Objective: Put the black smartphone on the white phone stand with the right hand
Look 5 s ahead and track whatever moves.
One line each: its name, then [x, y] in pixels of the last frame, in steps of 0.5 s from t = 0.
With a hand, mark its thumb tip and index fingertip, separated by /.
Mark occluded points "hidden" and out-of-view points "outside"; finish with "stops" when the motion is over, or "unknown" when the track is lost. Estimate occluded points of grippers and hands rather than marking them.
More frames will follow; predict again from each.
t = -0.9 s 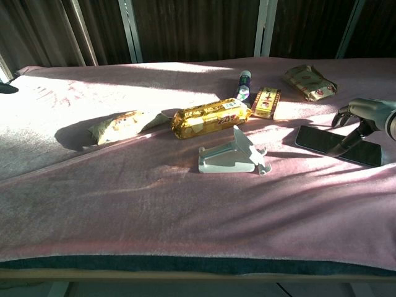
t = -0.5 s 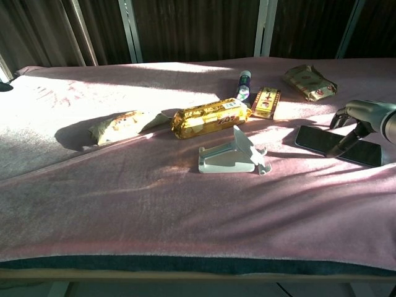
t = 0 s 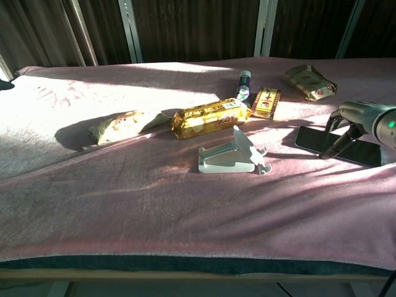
black smartphone: [338, 145] [331, 147] [331, 148] [326, 130] [284, 102] [232, 112] [231, 124] [237, 131] [239, 135] stops
right robot hand: [321, 157]/[326, 132] [312, 157]/[319, 132] [313, 159]/[319, 131] [308, 142]/[316, 113] [273, 112]/[275, 84] [224, 124]/[223, 95] [221, 133]/[221, 108] [226, 138]/[226, 115] [230, 142]/[230, 118] [237, 150]/[241, 94] [324, 123]/[325, 52]

